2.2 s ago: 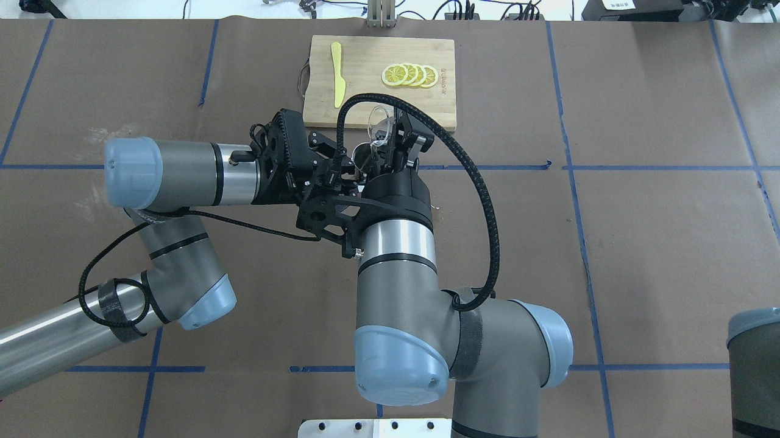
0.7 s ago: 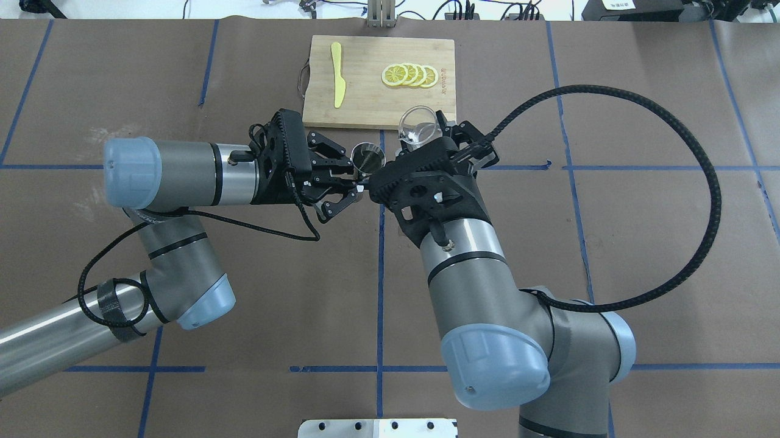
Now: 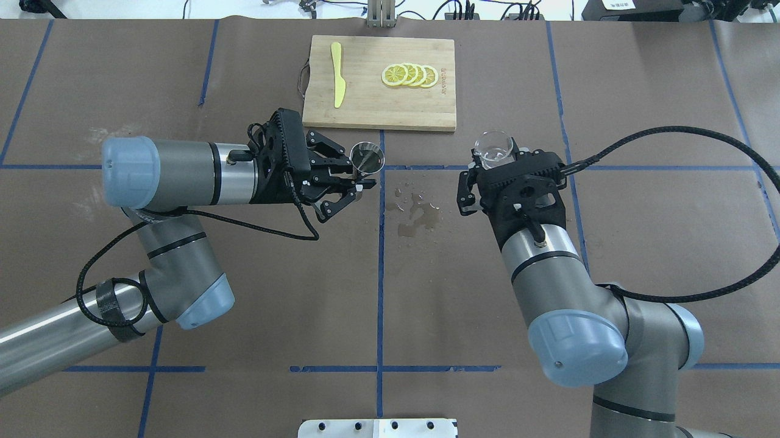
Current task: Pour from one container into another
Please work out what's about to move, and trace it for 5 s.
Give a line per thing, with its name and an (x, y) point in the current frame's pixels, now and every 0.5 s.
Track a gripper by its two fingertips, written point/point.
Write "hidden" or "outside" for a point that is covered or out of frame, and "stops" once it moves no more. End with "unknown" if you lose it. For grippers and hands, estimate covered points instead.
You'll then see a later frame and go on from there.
small clear glass cup: (492, 151) (551, 182) (586, 205) (601, 215) (603, 218) (599, 223) (597, 226) stops
robot's right gripper: (478, 155)/(509, 146) (540, 182)/(568, 177) (579, 202)/(603, 197) (591, 207)/(615, 203) (590, 211)/(614, 207) (586, 214)/(610, 210) (583, 217)/(607, 213) (583, 218)/(606, 215) (581, 220)/(608, 215) (575, 224)/(617, 218) (571, 220)/(616, 212)

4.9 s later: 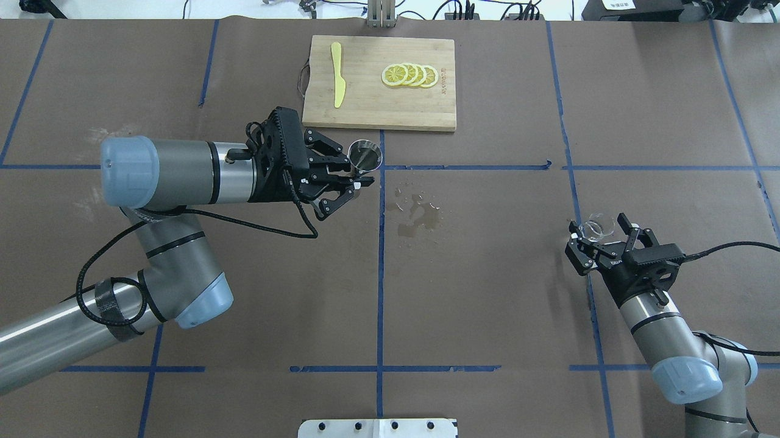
steel jigger: (364, 159) (364, 159) (364, 159) (364, 159) (364, 158) (363, 155) (333, 147) (266, 133) (206, 120) (175, 110) (144, 100)
robot's left gripper: (369, 173)/(372, 185) (369, 173)/(372, 184) (368, 173)/(371, 184) (369, 172)/(372, 183) (368, 171)/(371, 183) (367, 169)/(370, 180) (358, 153)/(361, 165) (294, 135)/(298, 147) (214, 117)/(221, 126) (171, 80)/(182, 85) (152, 85)/(165, 87)
robot's right gripper: (572, 222)/(617, 215) (573, 209)/(620, 200) (591, 174)/(640, 163) (644, 133)/(694, 124) (741, 118)/outside outside outside stops

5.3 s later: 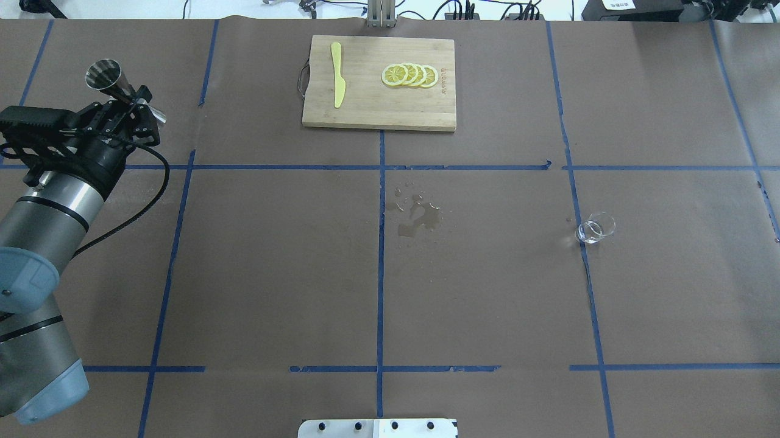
steel jigger: (126, 94) (111, 123) (105, 149) (105, 166) (106, 180) (117, 203) (125, 218) (134, 230) (139, 234) (143, 238) (143, 239)
robot's left gripper: (133, 96)/(145, 97) (117, 121)/(129, 121) (116, 157)/(127, 156) (105, 157)/(116, 156) (112, 176)/(123, 175) (123, 197)/(134, 196) (132, 212)/(143, 212) (143, 225)/(154, 225) (149, 229)/(159, 229) stops

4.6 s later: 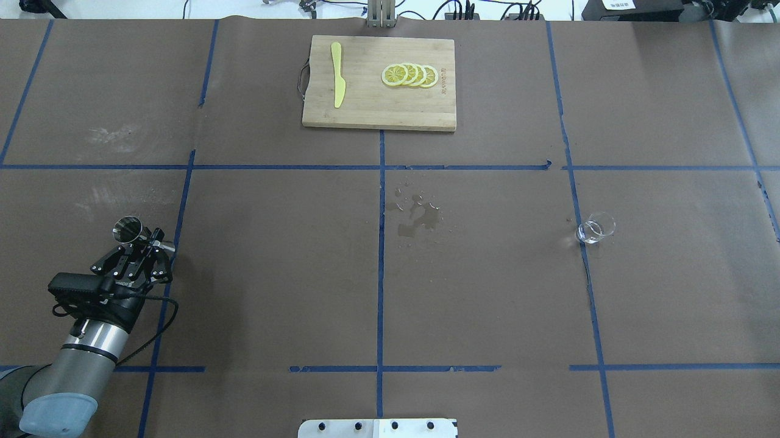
robot's left gripper: (151, 232)/(161, 233) (148, 234)/(159, 235) (149, 234)/(159, 235) (149, 235)/(159, 235) (149, 235)/(159, 236) (149, 235)/(160, 236) (150, 235)/(160, 236) (151, 237)/(161, 238) (152, 237)/(162, 239) (144, 238)/(167, 240) (132, 239)/(173, 244)

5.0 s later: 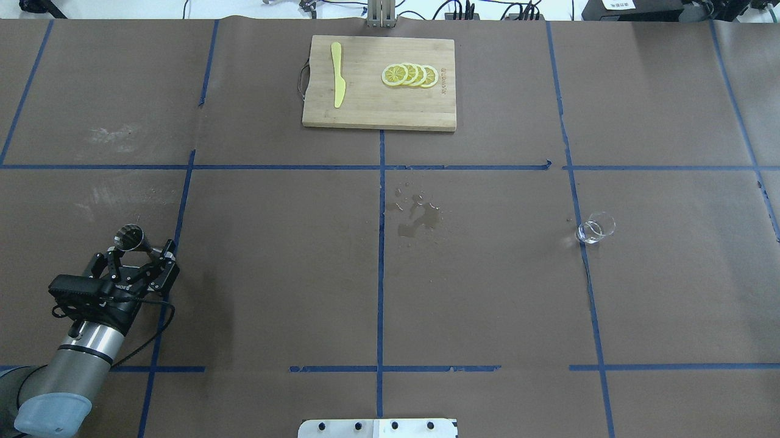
robot's left gripper: (132, 240)/(173, 244) (128, 237)/(173, 242) (117, 230)/(163, 236) (117, 217)/(165, 225) (113, 187)/(162, 202) (80, 123)/(128, 154) outside/(32, 111) outside outside outside outside

